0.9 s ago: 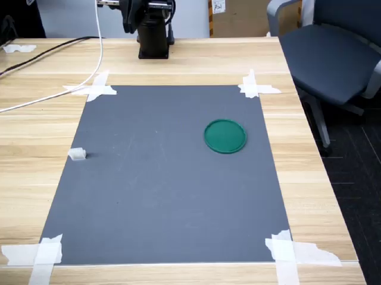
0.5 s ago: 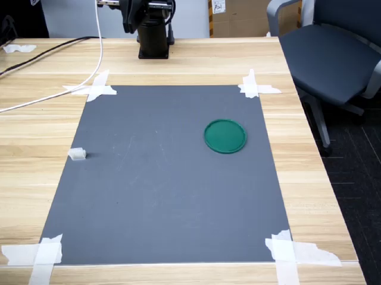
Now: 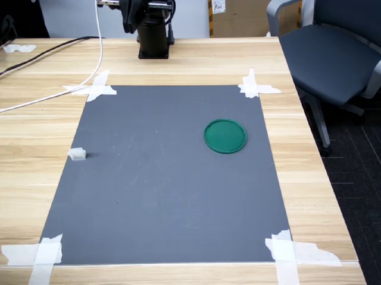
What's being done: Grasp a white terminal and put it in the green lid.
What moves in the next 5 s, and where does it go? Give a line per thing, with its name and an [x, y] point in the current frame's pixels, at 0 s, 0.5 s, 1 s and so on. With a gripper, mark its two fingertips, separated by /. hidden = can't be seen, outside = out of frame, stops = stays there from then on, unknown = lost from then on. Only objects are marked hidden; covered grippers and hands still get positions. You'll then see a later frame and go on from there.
gripper: [131, 33]/[131, 33] [133, 34]/[133, 34] [113, 46]/[113, 46] [105, 72]/[105, 72] [104, 92]/[104, 92] [83, 93]/[82, 93] [83, 104]/[55, 121] [79, 121]/[55, 146] [85, 141]/[64, 167] [88, 147]/[73, 167] [80, 156]/[76, 160]

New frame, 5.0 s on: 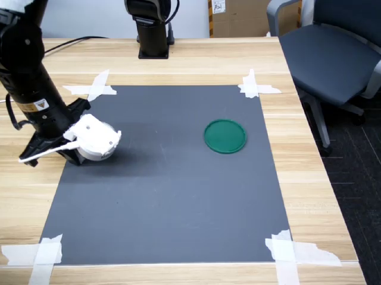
white terminal: [81, 155] [83, 119] [145, 96] [187, 88] [198, 103] [210, 119] [217, 125] hidden hidden hidden [214, 140]
gripper: [80, 156]/[76, 160] [88, 123]/[82, 126] [141, 90]/[137, 94] [202, 87]/[199, 91] [207, 105]/[205, 109] [211, 121]/[209, 125] [218, 126]/[218, 130] [221, 124]/[217, 140] [233, 109]/[224, 113] [156, 13]/[156, 13] outside

